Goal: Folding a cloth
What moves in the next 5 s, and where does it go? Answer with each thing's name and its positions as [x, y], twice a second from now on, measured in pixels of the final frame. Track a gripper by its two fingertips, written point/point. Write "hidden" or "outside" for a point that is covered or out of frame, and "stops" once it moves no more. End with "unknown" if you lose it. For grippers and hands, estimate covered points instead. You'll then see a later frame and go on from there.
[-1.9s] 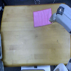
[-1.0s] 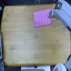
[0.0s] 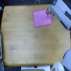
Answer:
pink cloth: [43, 18] [43, 18] [43, 18] [43, 18] [43, 18] [43, 18] [43, 18] [43, 18] [42, 18] [39, 18] [38, 19]
robot gripper: [47, 15]/[54, 15] [48, 15]/[54, 15] [49, 16]/[55, 17] [49, 18]/[54, 18] [49, 18]/[53, 18] [49, 18]/[52, 18] [50, 18]/[51, 18] [50, 18]/[51, 18] [48, 17]/[49, 17] [43, 14]/[44, 14] [37, 16]/[38, 16]

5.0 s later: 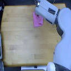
robot gripper: [37, 16]/[38, 16] [36, 20]/[37, 20] [35, 21]/[36, 22] [35, 21]/[36, 21] [34, 20]/[36, 20] [33, 19]/[36, 19] [32, 17]/[37, 18] [32, 12]/[38, 13] [33, 8]/[39, 8] [36, 3]/[43, 4] [42, 4]/[50, 5]

